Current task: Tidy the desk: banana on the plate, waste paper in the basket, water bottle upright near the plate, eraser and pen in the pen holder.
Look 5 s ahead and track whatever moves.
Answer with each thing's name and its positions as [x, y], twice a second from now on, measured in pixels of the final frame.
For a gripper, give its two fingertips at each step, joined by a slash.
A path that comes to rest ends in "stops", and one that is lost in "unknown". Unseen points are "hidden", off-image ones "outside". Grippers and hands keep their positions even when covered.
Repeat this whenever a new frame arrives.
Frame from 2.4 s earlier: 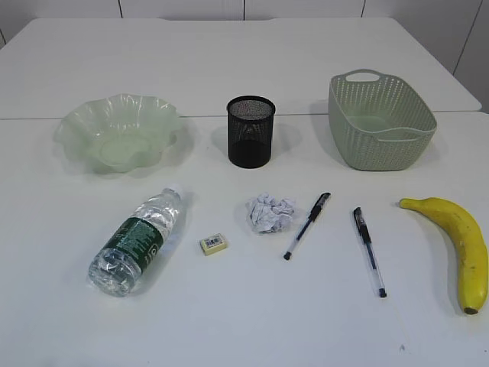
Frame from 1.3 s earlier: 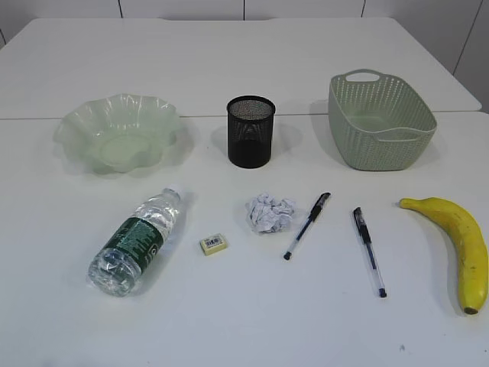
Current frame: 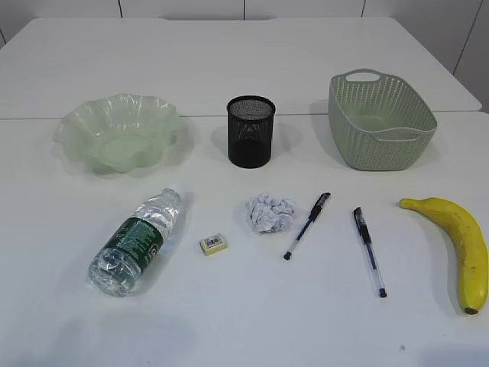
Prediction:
robot's right gripper: outside outside outside outside outside [486, 165]/outside [443, 163]/[480, 158] [441, 180]/[476, 174] [454, 195]/[487, 189] [441, 211]/[473, 205] [445, 218]/[476, 212]

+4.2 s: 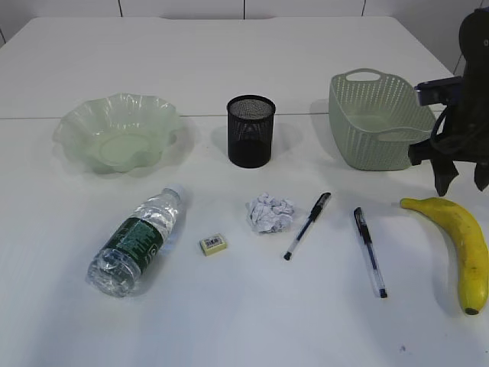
yellow banana: [463, 242] [463, 242] [463, 242] [463, 242] [463, 242] [462, 242] [459, 244] [456, 245] [454, 242] [451, 214] [436, 165]
robot's right gripper: [446, 192]/[480, 187] [439, 214]/[471, 208] [451, 218]/[482, 213] [447, 226]/[479, 220] [445, 229]/[474, 224] [444, 229]/[473, 223] [448, 227]/[468, 223] [450, 230]/[469, 226] [451, 234]/[470, 231] [448, 206]/[468, 204] [431, 148]/[451, 149]

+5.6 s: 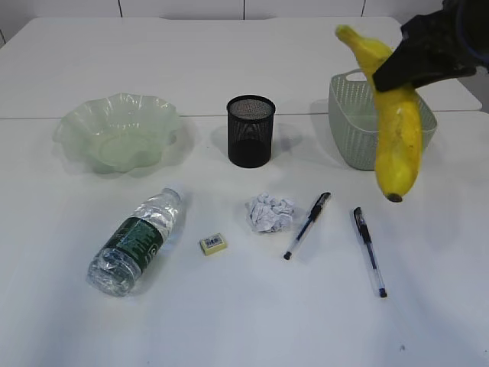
yellow banana: [393, 112] [353, 77] [335, 54] [330, 48] [324, 37] [320, 30] [318, 24] [317, 19] [307, 21] [283, 32] [258, 43]
robot's left gripper: outside outside outside outside outside outside [54, 60]/[65, 71] [111, 46]/[113, 48] [114, 45]/[117, 48] [111, 49]/[117, 48] [142, 55]/[142, 48]
robot's right gripper: [385, 87]/[400, 87] [338, 42]/[349, 43] [321, 3]/[329, 4] outside outside outside outside outside outside outside outside

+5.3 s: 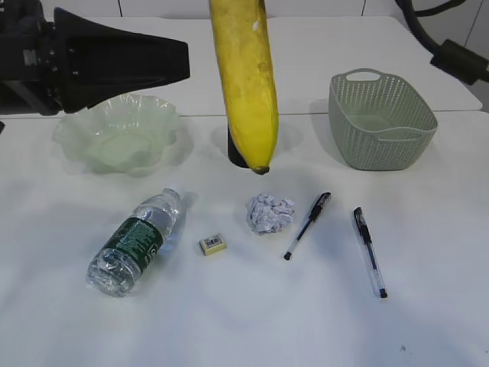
yellow banana: [243, 50] [212, 65] [195, 77] [188, 81] [188, 80] [188, 77] [188, 75] [188, 71] [187, 79] [189, 66] [177, 56]
robot's left gripper: [177, 64]/[181, 57] [183, 65]/[188, 58] [198, 73]/[202, 66] [200, 72]/[202, 66] [200, 70]/[201, 65] [200, 67]/[201, 61] [199, 66]/[201, 60] [198, 65]/[201, 59] [198, 72]/[201, 68] [198, 40]/[202, 34] [193, 53]/[199, 50]

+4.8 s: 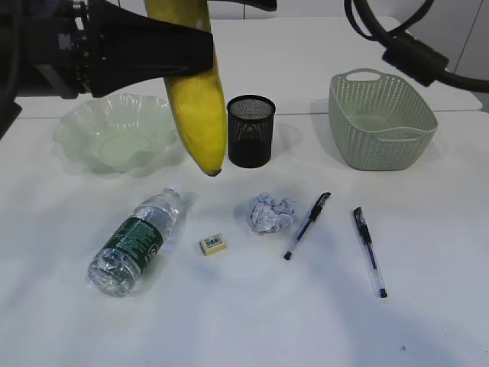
yellow banana: [190, 59] [158, 52] [126, 46] [95, 45] [65, 47] [56, 57] [60, 60] [59, 47] [47, 51] [46, 54] [65, 55]
robot's left gripper: [196, 49]/[202, 46] [178, 48]/[183, 45] [133, 36]/[140, 32] [97, 41]/[107, 37] [58, 47]/[73, 47] [39, 46]/[56, 48] [62, 74]/[78, 76] [54, 38]/[71, 40] [25, 31]/[45, 34] [30, 51]/[50, 52] [59, 12]/[78, 10]
robot's right gripper: outside outside outside outside [188, 11]/[221, 6] outside outside outside outside stops

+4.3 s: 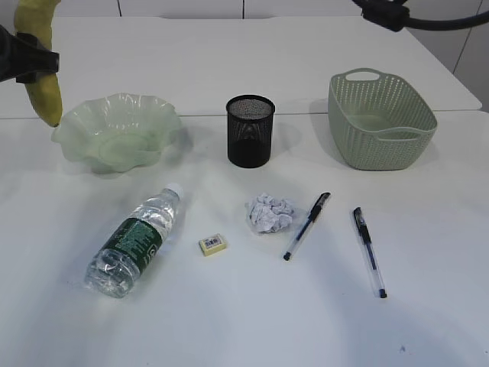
yellow banana: [40, 54] [58, 55] [76, 56] [92, 59] [96, 71] [100, 83] [100, 85] [106, 100] [109, 110] [107, 112] [114, 117]
robot's left gripper: [32, 56]/[52, 58] [41, 16]/[60, 14] [78, 42]/[95, 41] [88, 74]/[105, 73] [95, 97]/[111, 96] [96, 100]/[113, 98] [99, 103]/[114, 98] [106, 119]/[120, 111] [116, 131]/[127, 121] [112, 129]/[122, 117] [117, 130]/[128, 118]

